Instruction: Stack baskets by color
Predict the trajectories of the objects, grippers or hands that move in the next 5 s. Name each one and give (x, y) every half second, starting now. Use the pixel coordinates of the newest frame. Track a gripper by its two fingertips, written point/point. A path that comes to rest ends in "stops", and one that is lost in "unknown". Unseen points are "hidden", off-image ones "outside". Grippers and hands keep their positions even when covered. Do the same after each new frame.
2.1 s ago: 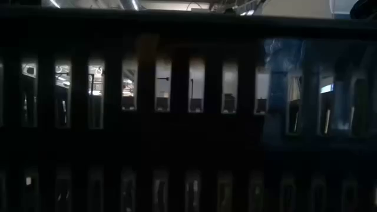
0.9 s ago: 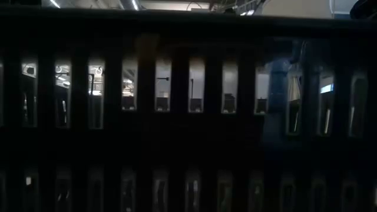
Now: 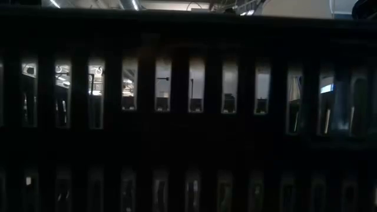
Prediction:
left gripper: outside outside outside (42, 40)/(56, 45) (44, 48)/(58, 52) (47, 58)/(61, 61) (46, 72)/(60, 74) (47, 91)/(61, 93) (51, 110)/(65, 110) (54, 117)/(65, 117) (58, 119)/(62, 119)

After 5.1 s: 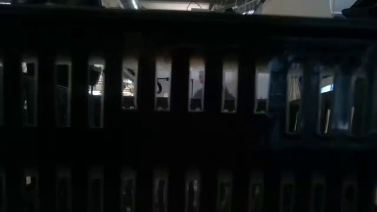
left gripper: (59, 120)/(62, 120) (62, 103)/(65, 103) (103, 88)/(106, 88) (119, 97)/(122, 97) (135, 106)/(138, 106) (141, 112)/(145, 112) (141, 117)/(147, 117) (140, 100)/(149, 100) outside outside outside

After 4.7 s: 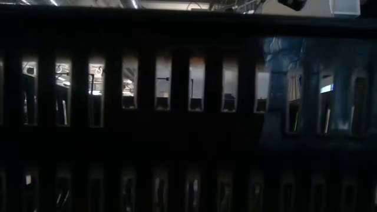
black slotted basket: (188, 121) (188, 121) (188, 121) (188, 121) (188, 121) (188, 121) (188, 121) (185, 121) (175, 123) (162, 111) (131, 48)
right gripper: outside outside outside outside outside outside outside (207, 90)/(215, 90) (201, 100)/(206, 100) (189, 101)/(192, 101) (158, 62)/(161, 62)

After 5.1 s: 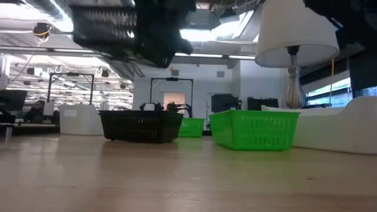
black slotted basket: (125, 35) (133, 66) (140, 97) (147, 122) stops
green slotted basket: (254, 130) (254, 130) (254, 130) (254, 130) (254, 130) (254, 127) (256, 116) (257, 128) (259, 130) (259, 130) (246, 120)
right gripper: (152, 54)/(154, 54) (155, 77)/(158, 77) (159, 100)/(161, 100) (166, 113)/(168, 113) (186, 90)/(188, 90) (202, 100)/(205, 100) (215, 116)/(217, 115) (211, 119)/(214, 118) (213, 120)/(216, 118) (219, 122)/(221, 122) (219, 117)/(221, 116)

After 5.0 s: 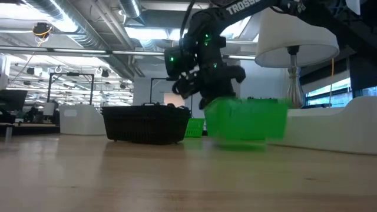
green slotted basket: (246, 120) (208, 99) (189, 90) (194, 99) (201, 107) (206, 110) (208, 115) (210, 121) (210, 125) stops
green slotted basket: (187, 128) (187, 128) (187, 128) (192, 128) (199, 128) (206, 128) (208, 128) stops
right gripper: (219, 117)/(221, 116) (195, 92)/(197, 91) (185, 83)/(187, 82) (188, 95)/(190, 94) (192, 102)/(194, 101) (195, 102)/(197, 102) (201, 89)/(203, 89) (207, 73)/(210, 73) (219, 63)/(220, 63) (236, 88)/(232, 86) (244, 109)/(239, 108)

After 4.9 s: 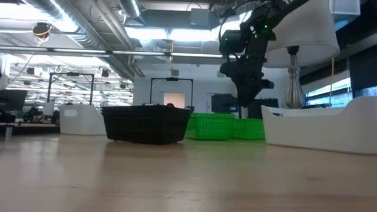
green slotted basket: (210, 125) (210, 125) (210, 125) (204, 125) (200, 125) stops
green slotted basket: (210, 128) (210, 128) (210, 128) (204, 128) (200, 128) stops
green slotted basket: (244, 129) (244, 129) (244, 129) (230, 114) (206, 94) (194, 95) (195, 106) (195, 108) (197, 117) (199, 122) (199, 122)
right gripper: (245, 107)/(239, 106) (242, 118)/(237, 117) (240, 123)/(238, 122) (233, 110)/(231, 109) (221, 94)/(219, 92) (219, 99)/(217, 98) (220, 106)/(217, 105) (214, 96)/(209, 94) (202, 46)/(198, 43) (194, 15)/(191, 12) outside

